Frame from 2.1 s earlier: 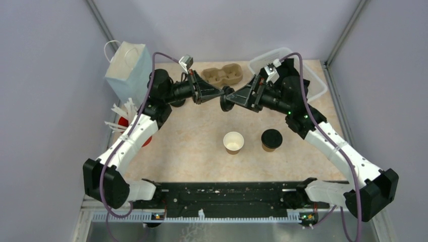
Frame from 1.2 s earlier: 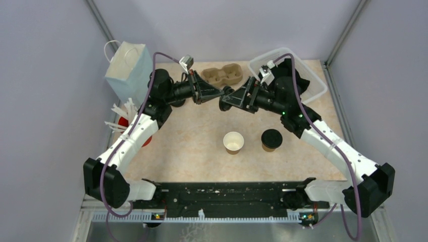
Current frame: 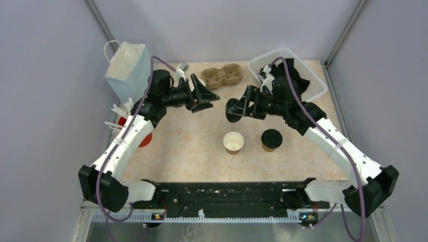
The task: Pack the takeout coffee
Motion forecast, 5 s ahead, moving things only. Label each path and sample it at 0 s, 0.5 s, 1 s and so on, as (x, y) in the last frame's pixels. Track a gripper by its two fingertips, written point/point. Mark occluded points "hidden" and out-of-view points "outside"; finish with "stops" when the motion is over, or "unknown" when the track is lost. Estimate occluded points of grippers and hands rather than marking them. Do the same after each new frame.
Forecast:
black plastic lid: (233, 110) (236, 132) (236, 142) (234, 141) (233, 141) (233, 141) (233, 141) (233, 141) (233, 141) (231, 141) (229, 141)
robot's left gripper: (213, 104)/(219, 97) (199, 121)/(212, 116) (196, 124)/(210, 120) (192, 127)/(207, 123) (191, 126)/(206, 122) (199, 129)/(212, 124) (218, 142)/(226, 137) (221, 147)/(227, 144) (221, 147)/(227, 144) (223, 148)/(228, 145) (215, 146)/(226, 141)
robot's right gripper: (230, 111)/(241, 113) (231, 143)/(246, 138) (230, 144)/(245, 138) (228, 145)/(243, 138) (227, 145)/(243, 138) (225, 140)/(244, 134) (238, 138)/(247, 140) (239, 139)/(245, 140) (237, 140)/(246, 141) (238, 141)/(243, 142) (233, 135)/(243, 136)

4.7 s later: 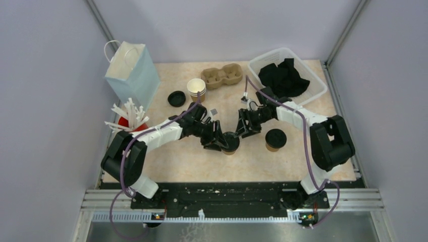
robot's left gripper: (222, 150)/(228, 147) (215, 140)/(223, 136) (217, 145)/(221, 142) (217, 138)/(224, 134) (216, 147)/(222, 144) (217, 139)/(222, 135) (216, 143)/(220, 140) (216, 143)/(220, 141) (212, 141)/(222, 136) (211, 141)/(223, 135) (225, 142)/(234, 137)
robot's right gripper: (235, 136)/(242, 137) (234, 139)/(242, 140) (234, 139)/(239, 140) (232, 142)/(239, 144) (231, 140)/(237, 141) (231, 142)/(237, 144) (231, 142)/(236, 144) (228, 147)/(233, 149) (230, 142)/(239, 144) (241, 132)/(255, 130) (255, 131)/(271, 129)

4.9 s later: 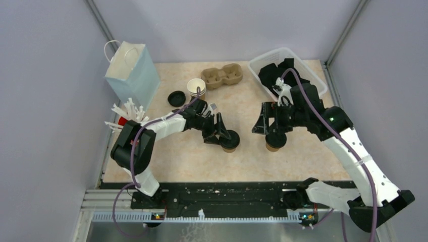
black plastic lid: (229, 139) (251, 130) (255, 126) (259, 123) stops
brown paper cup: (229, 141) (251, 133) (255, 129) (259, 125) stops
robot's left gripper: (222, 143)/(231, 138) (243, 134)/(252, 129) (249, 125)/(261, 120) (230, 97)/(246, 95) (167, 60)/(185, 55) (168, 59)/(185, 54) (208, 72)/(218, 70) (209, 69)/(218, 68) (200, 73)/(205, 72) stops
robot's right gripper: (253, 130)/(268, 128) (261, 134)/(278, 133) (262, 135)/(279, 134) (260, 131)/(277, 129) (253, 125)/(269, 124) (241, 111)/(257, 111) (239, 95)/(254, 97) (249, 104)/(265, 104) stops

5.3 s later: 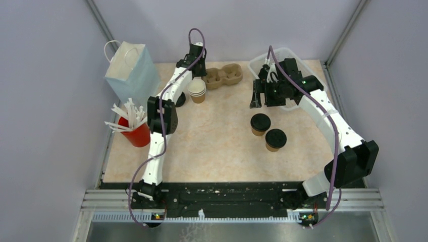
robot's left gripper: (200, 74)/(203, 74) (201, 73)/(202, 73) (202, 73)/(202, 73) (204, 67)/(204, 67) (207, 68)/(207, 68) (209, 71)/(209, 71) (208, 75)/(209, 74) (207, 75)/(211, 72) (205, 74)/(210, 71) (206, 76)/(210, 73) (208, 76)/(210, 75)

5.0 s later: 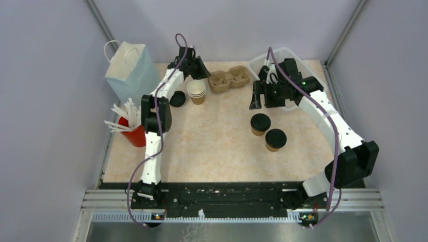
robot's left gripper: (208, 76)/(210, 75) (208, 77)/(212, 76) (206, 78)/(212, 75) (207, 73)/(212, 71) (208, 74)/(212, 72) (208, 75)/(212, 74) (209, 76)/(212, 75) (209, 76)/(211, 76) (211, 74)/(211, 74) (210, 66)/(210, 66) (215, 67)/(215, 67)

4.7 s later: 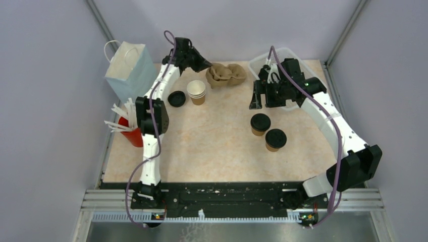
single cardboard cup carrier: (227, 73) (234, 76) (234, 76) (232, 76) (230, 74) (226, 75) (226, 77) (228, 77) (231, 79) (235, 79) (232, 69)
stack of cardboard cup carriers: (226, 77) (232, 80) (232, 81) (231, 81) (229, 79) (225, 80) (225, 81) (227, 83) (230, 85) (233, 87) (234, 87)
robot's left gripper: (212, 65)/(212, 65) (216, 70)/(216, 70) (217, 70)/(217, 70) (216, 70)/(216, 70) (213, 68)/(213, 68) (208, 65)/(214, 52) (203, 62)/(209, 53) (215, 77)/(224, 72) (223, 79)/(223, 79) (225, 83)/(225, 83) (229, 72)/(229, 72)
robot's right gripper: (250, 107)/(266, 105) (247, 99)/(263, 100) (232, 81)/(245, 76) (215, 82)/(223, 73) (217, 74)/(217, 73) (220, 69)/(220, 68) (223, 71)/(223, 71) (227, 76)/(227, 75) (227, 81)/(227, 81) (235, 72)/(252, 61) (246, 76)/(264, 69)

